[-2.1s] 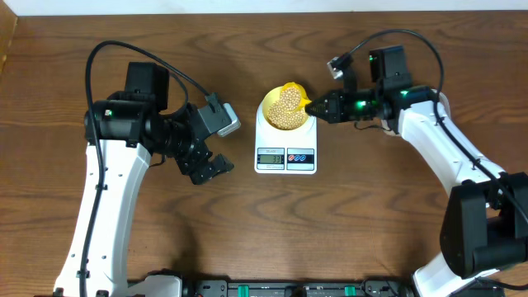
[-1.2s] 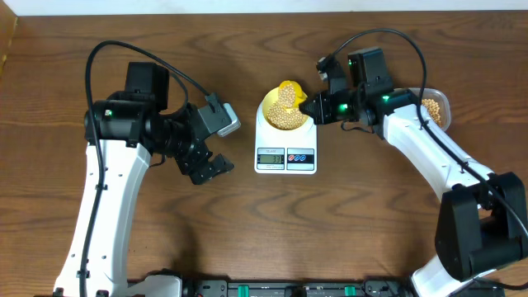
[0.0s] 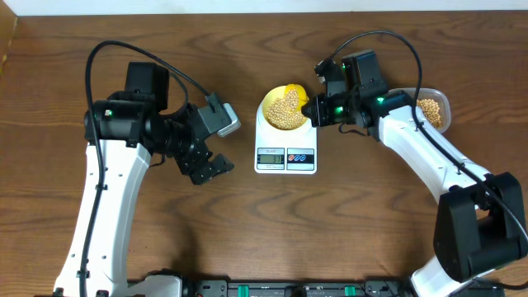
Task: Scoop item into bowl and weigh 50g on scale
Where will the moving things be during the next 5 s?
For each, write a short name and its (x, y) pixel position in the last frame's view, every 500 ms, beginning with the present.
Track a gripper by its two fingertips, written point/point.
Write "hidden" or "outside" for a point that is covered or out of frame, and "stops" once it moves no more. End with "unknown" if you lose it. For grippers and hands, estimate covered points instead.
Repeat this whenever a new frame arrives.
yellow measuring scoop: (303, 101) (302, 98) (303, 97) (303, 99) (303, 100) (304, 103) (303, 103) (302, 103) (323, 94) (384, 96) (426, 106)
robot's right gripper: (304, 108)/(304, 108) (303, 106)/(303, 106) (303, 106)/(303, 106) (305, 107)/(305, 107) (303, 108)/(303, 108) (304, 114)/(304, 114) (302, 114)/(302, 114) (300, 113)/(300, 113) (314, 101)/(314, 101) (384, 103)/(384, 103) (420, 117)/(420, 117)

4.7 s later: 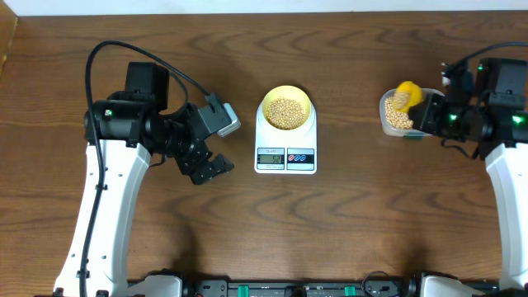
yellow measuring scoop: (416, 101) (430, 107) hidden (336, 74) (292, 97) (301, 102) (296, 107) (292, 108) (297, 104) (301, 99) (331, 97)
robot's right gripper: (411, 112)/(411, 112) (422, 120)/(422, 120) (425, 100)/(425, 100) (325, 87)/(325, 87) (291, 108)/(291, 108) (305, 109)/(305, 109) (297, 120)/(297, 120) (286, 125)/(286, 125) (287, 124)/(287, 124) (300, 110)/(300, 110) (325, 99)/(325, 99)

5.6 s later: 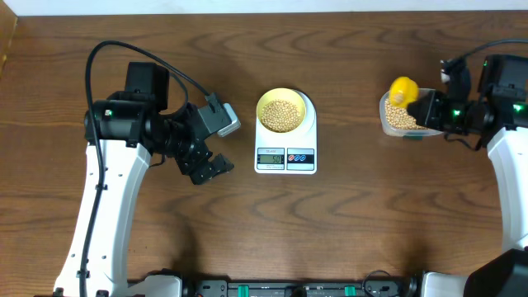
yellow measuring scoop: (412, 97) (436, 111) hidden (375, 153) (360, 191) (360, 202) (368, 203) stops
robot's right gripper: (410, 108)/(410, 108) (426, 122)/(426, 122) (417, 114)/(417, 114) (369, 164)/(369, 164) (354, 203)/(354, 204) (348, 200)/(379, 213) (379, 197)/(418, 216) (395, 143)/(433, 168) (392, 107)/(430, 131) (390, 121)/(428, 145) (406, 153)/(453, 171)

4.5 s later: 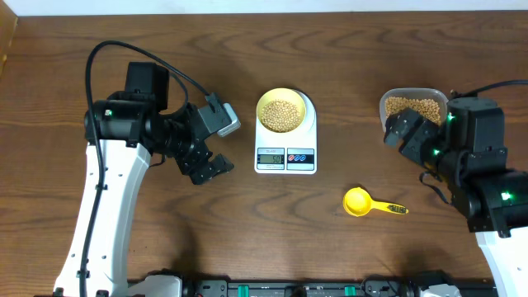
robot's right gripper: (390, 119)/(428, 143) (403, 149)/(449, 167) (423, 177)/(472, 193) (419, 174)/(463, 188) (417, 181)/(461, 191) (410, 167)/(451, 175) (403, 162)/(444, 168) (400, 165)/(446, 166) stops

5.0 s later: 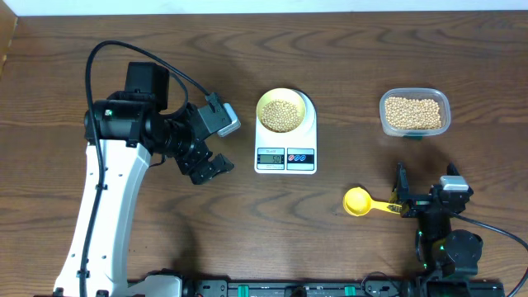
robot's left gripper: (212, 130)/(230, 166) (212, 130)/(230, 166) (212, 130)/(230, 166) (212, 130)/(229, 167) (207, 169)/(228, 201) (180, 210)/(213, 250) (162, 270)/outside outside outside (158, 255)/(206, 285) (148, 198)/(197, 209)

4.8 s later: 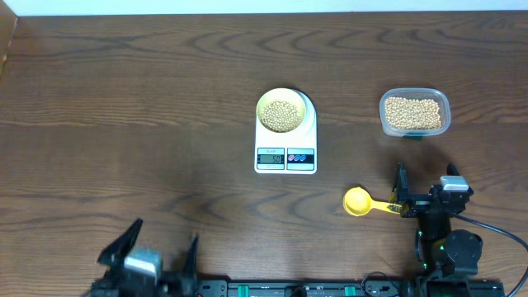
robot's left gripper: (144, 219)/(196, 236) (153, 182)/(199, 188) (155, 177)/(198, 180) (156, 172)/(198, 173) (154, 168)/(196, 168) stops

